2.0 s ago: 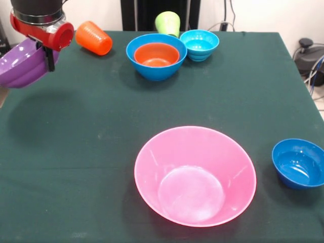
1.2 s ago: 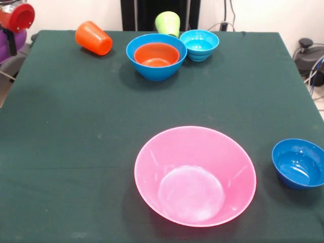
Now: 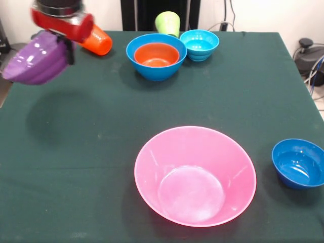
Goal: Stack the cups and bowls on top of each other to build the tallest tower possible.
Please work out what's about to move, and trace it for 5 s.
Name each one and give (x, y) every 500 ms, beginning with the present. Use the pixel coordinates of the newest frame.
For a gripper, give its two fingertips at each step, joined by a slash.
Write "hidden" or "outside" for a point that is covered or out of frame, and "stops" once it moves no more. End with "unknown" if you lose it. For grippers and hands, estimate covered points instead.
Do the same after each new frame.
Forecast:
purple bowl: (37, 58) (82, 68) (106, 65) (112, 64) (111, 75) (115, 87) (129, 84) (140, 82) (112, 109) (107, 124) (136, 114)
gripper: (64, 62)/(64, 62) (114, 73)/(114, 73) (139, 70)/(139, 70) (140, 64)/(140, 64) (140, 77)/(140, 77) (150, 101)/(150, 101) (163, 97)/(163, 97) (180, 92)/(180, 92) (152, 115)/(152, 115) (136, 144)/(136, 144) (169, 134)/(169, 134)

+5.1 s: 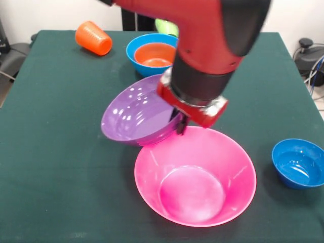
purple bowl: (143, 110) (158, 112) (159, 126) (151, 145) (155, 150) (165, 148) (181, 142) (194, 137) (204, 134) (221, 131) (235, 132)
large pink bowl: (195, 176) (195, 176) (196, 173) (201, 164) (203, 162) (216, 166) (236, 178) (239, 182) stops
gripper: (175, 132)/(175, 132) (195, 131)/(195, 131) (195, 150)/(195, 150) (192, 164)/(192, 164) (193, 168)/(193, 168) (204, 167)/(204, 167) (223, 162)/(223, 162) (234, 158)/(234, 158) (240, 156)/(240, 156) (258, 154)/(258, 154) (273, 154)/(273, 154)

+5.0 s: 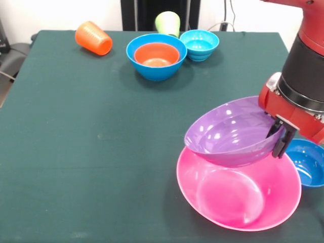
purple bowl: (235, 132) (237, 137) (238, 140) (238, 140) (237, 141) (236, 143) (240, 161) (239, 177) (240, 178) (236, 183) (236, 183)
gripper: (273, 154)/(273, 154) (275, 160)/(275, 160) (277, 163)/(277, 163) (277, 164)/(277, 164) (275, 164)/(275, 164) (273, 164)/(273, 164) (284, 173)/(262, 156) (284, 173)/(262, 156) (287, 173)/(264, 156) (291, 165)/(267, 148) (269, 132)/(244, 113)

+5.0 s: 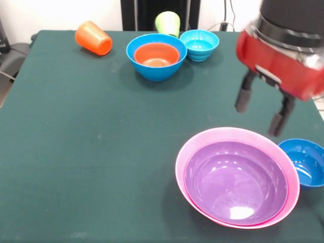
purple bowl: (236, 183) (236, 183) (236, 183) (236, 183) (236, 183) (236, 183) (236, 183) (236, 183) (236, 184) (229, 184) (221, 182)
large pink bowl: (237, 178) (237, 178) (237, 178) (237, 178) (237, 178) (237, 178) (237, 178) (237, 178) (237, 179) (229, 180) (221, 177)
gripper: (270, 133)/(246, 115) (229, 117)/(205, 98) (219, 158)/(193, 139) (208, 173)/(184, 156) (197, 178)/(172, 163) (186, 180)/(161, 166) (218, 185)/(192, 172) (231, 186)/(205, 174) (197, 210)/(173, 198) (194, 226)/(169, 217) (207, 227)/(181, 221)

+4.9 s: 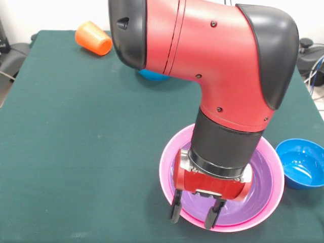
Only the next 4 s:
gripper: (205, 226)/(179, 221) (209, 228)/(183, 222) (225, 207)/(198, 201) (249, 170)/(219, 164) (251, 162)/(220, 155) (225, 165)/(197, 158) (226, 169)/(200, 162) (240, 176)/(214, 170) (240, 183)/(214, 177)

